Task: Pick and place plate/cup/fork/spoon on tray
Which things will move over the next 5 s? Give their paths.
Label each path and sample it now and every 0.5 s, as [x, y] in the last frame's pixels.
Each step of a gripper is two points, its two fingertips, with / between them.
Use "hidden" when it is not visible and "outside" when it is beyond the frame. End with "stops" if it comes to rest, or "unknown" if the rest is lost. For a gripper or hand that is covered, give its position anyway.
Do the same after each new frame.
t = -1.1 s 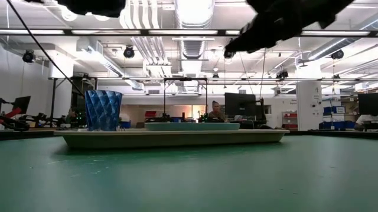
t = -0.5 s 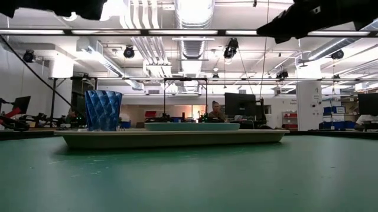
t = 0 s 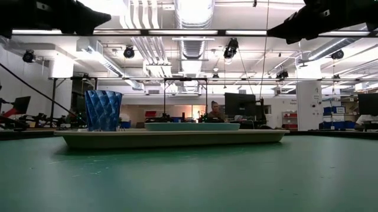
left gripper: [111, 18]/[109, 16] [106, 25]/[105, 24] [102, 33]/[100, 31] [98, 35]/[96, 34] [96, 35]/[94, 34] [98, 44]/[96, 42] [99, 52]/[97, 50] [100, 60]/[99, 59] [102, 67]/[92, 62] [102, 74]/[84, 61] [103, 80]/[85, 65]
right gripper: [266, 32]/[268, 33] [273, 33]/[275, 33] [279, 34]/[281, 34] [292, 23]/[294, 22] [303, 12]/[305, 10] [300, 23]/[302, 22] [298, 35]/[300, 33] [295, 47]/[297, 45] stops

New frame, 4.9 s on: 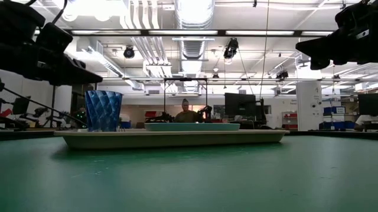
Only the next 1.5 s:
left gripper: [103, 79]/[85, 65] [102, 85]/[86, 68] [102, 90]/[87, 71] [102, 93]/[87, 73]

